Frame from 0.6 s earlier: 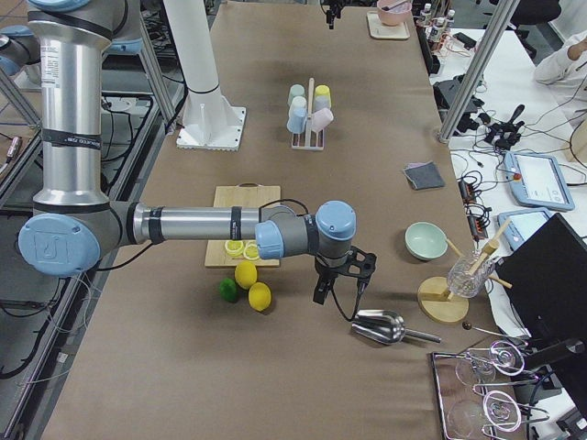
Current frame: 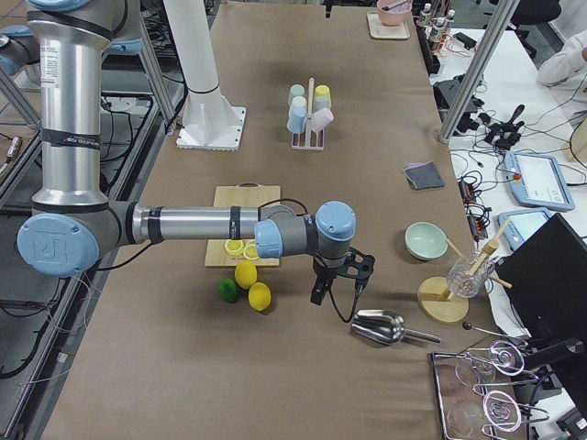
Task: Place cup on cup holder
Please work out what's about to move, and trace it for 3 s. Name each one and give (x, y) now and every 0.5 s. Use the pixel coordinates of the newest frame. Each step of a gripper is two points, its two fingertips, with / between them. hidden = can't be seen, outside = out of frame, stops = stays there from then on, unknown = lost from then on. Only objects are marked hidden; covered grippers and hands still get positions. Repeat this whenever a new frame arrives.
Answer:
robot's left gripper: (330, 12)/(328, 21) (319, 7)/(319, 14) (314, 2)/(314, 9) outside/(317, 3) outside stops

